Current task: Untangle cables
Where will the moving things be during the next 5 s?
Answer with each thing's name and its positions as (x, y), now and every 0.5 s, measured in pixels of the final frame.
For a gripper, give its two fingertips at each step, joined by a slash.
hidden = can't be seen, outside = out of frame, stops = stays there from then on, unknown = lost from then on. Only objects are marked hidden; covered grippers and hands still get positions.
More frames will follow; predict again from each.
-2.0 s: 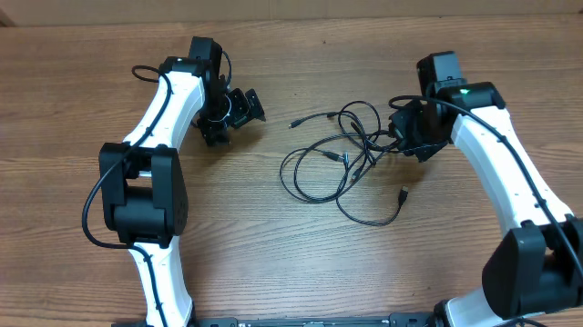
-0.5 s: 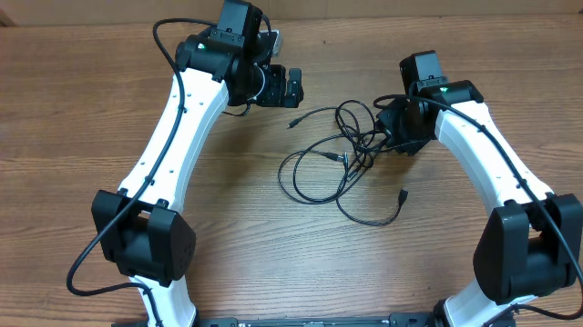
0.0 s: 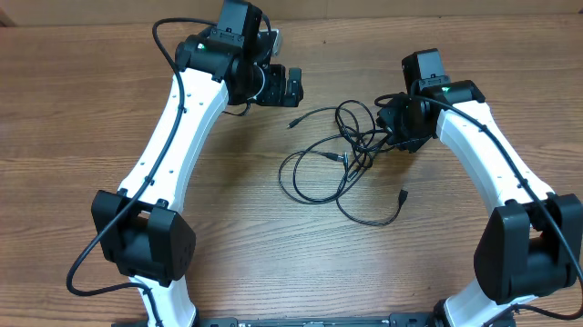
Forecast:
short black cable: (348, 134) (344, 134) (344, 134) (346, 134) (346, 134) (346, 134) (346, 134) (345, 134) (344, 134) (339, 130) (335, 120)
black cable with slim plugs: (335, 159) (333, 159) (333, 159) (333, 159) (333, 159) (333, 159) (333, 159) (333, 159) (333, 158) (331, 156) (332, 148)
robot's right gripper: (380, 126)/(389, 136) (358, 134)/(369, 143) (358, 141)/(372, 154) (369, 125)/(385, 139) (354, 125)/(371, 139) (359, 118)/(376, 132) (369, 126)/(386, 141) (361, 130)/(376, 144) (357, 132)/(371, 146) (352, 130)/(352, 130) (349, 79)/(349, 79)

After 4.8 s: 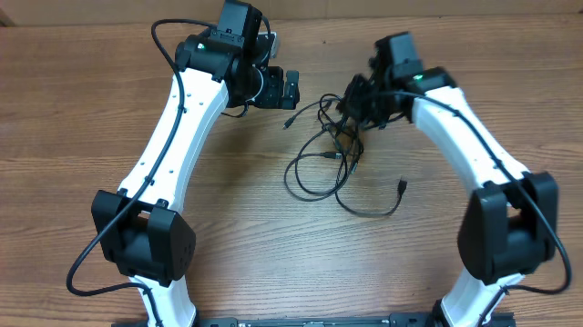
short black cable: (332, 125) (338, 113) (343, 103) (355, 90) (414, 68) (532, 97) (493, 93) (413, 78) (330, 92) (290, 118) (284, 153)
black cable with silver USB plug: (343, 170) (351, 161) (352, 160) (353, 158) (380, 133) (415, 125) (422, 124) stops
black cable with slim plugs: (329, 153) (337, 140) (339, 137) (345, 130) (386, 98) (436, 104) (447, 109) stops
robot's left gripper: (253, 99)/(297, 98) (268, 102)/(311, 101) (291, 98)/(333, 95) (328, 94)/(368, 96) (321, 122)/(334, 123) (283, 132)/(321, 131) (302, 126)/(342, 125) (232, 111)/(273, 103) (97, 97)/(146, 72) (143, 99)/(183, 79) (162, 102)/(196, 82)
robot's right gripper: (340, 107)/(340, 107) (346, 65)/(346, 65) (352, 47)/(352, 47) (353, 25)/(353, 25) outside outside outside outside (276, 40)/(276, 40) (291, 91)/(292, 91) (271, 82)/(306, 81)

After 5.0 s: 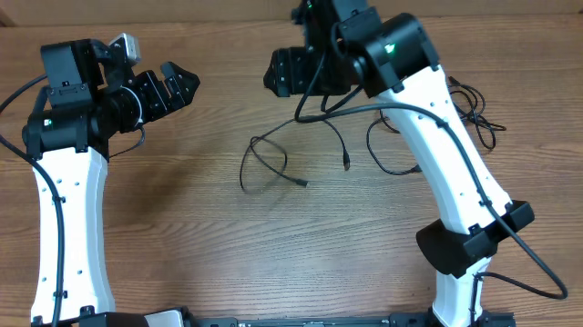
short black cable: (284, 153) (281, 173) (281, 173) (281, 173) (281, 173) (281, 173) (280, 173) (280, 173) (273, 161) (239, 129) (133, 80)
robot's left gripper: (162, 102)/(196, 82) (204, 106)/(242, 96) (224, 133)/(266, 131) (228, 143)/(264, 153) (250, 154)/(276, 167) (247, 145)/(275, 160) (248, 148)/(274, 161) (255, 161)/(256, 161) (240, 140)/(241, 140) (206, 107)/(206, 107) (105, 44)/(105, 44)
robot's right gripper: (271, 82)/(306, 81) (347, 37)/(393, 51) (365, 37)/(412, 54) (369, 39)/(417, 55) stops

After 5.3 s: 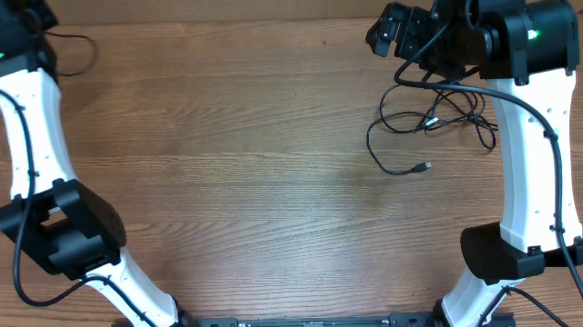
short black cable: (59, 47) (71, 89) (47, 93) (44, 104) stops
black cable with silver USB plug: (420, 124) (420, 124) (420, 124) (420, 124) (420, 124) (420, 124) (420, 124) (420, 124) (405, 130) (345, 151) (295, 168)
black cable with slim plugs: (448, 111) (448, 111) (448, 111) (448, 111) (448, 111) (448, 111) (448, 111) (448, 111) (425, 114) (358, 135) (307, 156)
robot's left gripper: (10, 5)/(11, 4) (47, 54)/(48, 54) (5, 95)/(25, 77) (32, 72)/(65, 43) (176, 78)/(204, 53) (273, 92)/(310, 82) (276, 99)/(318, 96) (276, 96)/(318, 93) (274, 97)/(316, 94) (239, 103)/(281, 98) (238, 98)/(276, 87)
robot's right gripper: (371, 39)/(420, 56) (371, 39)/(420, 56) (371, 39)/(420, 56) (371, 39)/(420, 56) (371, 39)/(420, 56) (371, 39)/(420, 55) (485, 25)/(534, 57) (469, 81)/(512, 102) (449, 138)/(451, 138) (352, 161)/(353, 161) (335, 130)/(374, 133)

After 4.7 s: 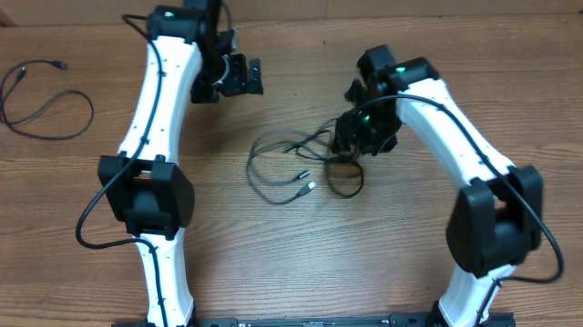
black cable with silver USB plug: (297, 167) (294, 169) (293, 170) (294, 170) (287, 164) (277, 159) (274, 162) (278, 160) (286, 157) stops
black cable with slim plugs: (307, 154) (306, 157) (306, 157) (306, 157) (299, 147) (292, 128) (293, 107) (294, 96) (289, 105) (279, 123) (275, 129)
robot's left gripper: (221, 100)/(262, 91) (257, 104)/(297, 95) (296, 145)/(330, 139) (319, 162)/(320, 161) (320, 116)/(320, 116) (323, 70)/(323, 70) outside outside outside (203, 4)/outside (199, 42)/(252, 25)
robot's right gripper: (334, 148)/(360, 149) (349, 122)/(387, 128) (395, 106)/(431, 126) (395, 107)/(430, 127) (373, 113)/(405, 135) (325, 105)/(351, 128) (310, 140)/(341, 156) (337, 133)/(357, 140) (311, 131)/(318, 133) (295, 127)/(325, 132) (335, 111)/(371, 124)

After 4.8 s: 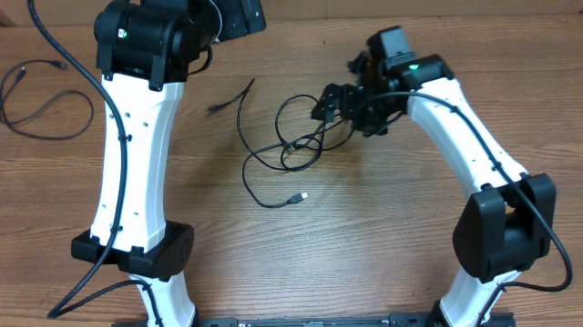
black cable with silver USB plug: (290, 157) (290, 157) (290, 157) (290, 157) (290, 157) (290, 157) (290, 157) (290, 158) (272, 135) (282, 116) (273, 116)
black cable with slim plugs: (275, 129) (275, 129) (275, 129) (275, 129) (275, 129) (275, 129) (277, 127) (290, 122) (289, 100) (297, 82) (273, 88)
robot's left gripper: (197, 25)/(251, 8) (205, 78)/(255, 64) (220, 82)/(271, 76) (193, 125)/(261, 127) (238, 173)/(273, 166) (260, 176)/(292, 173) (272, 163)/(301, 160) (283, 159)/(283, 159) (272, 102)/(272, 102) (282, 81)/(282, 81) (266, 72)/(267, 72)
robot's right gripper: (317, 115)/(352, 125) (346, 109)/(382, 123) (350, 126)/(388, 139) (373, 138)/(417, 149) (396, 115)/(446, 124) (397, 100)/(446, 109) (395, 95)/(445, 104) (395, 98)/(444, 107) (366, 111)/(408, 121) (339, 111)/(373, 118) (298, 111)/(332, 96)

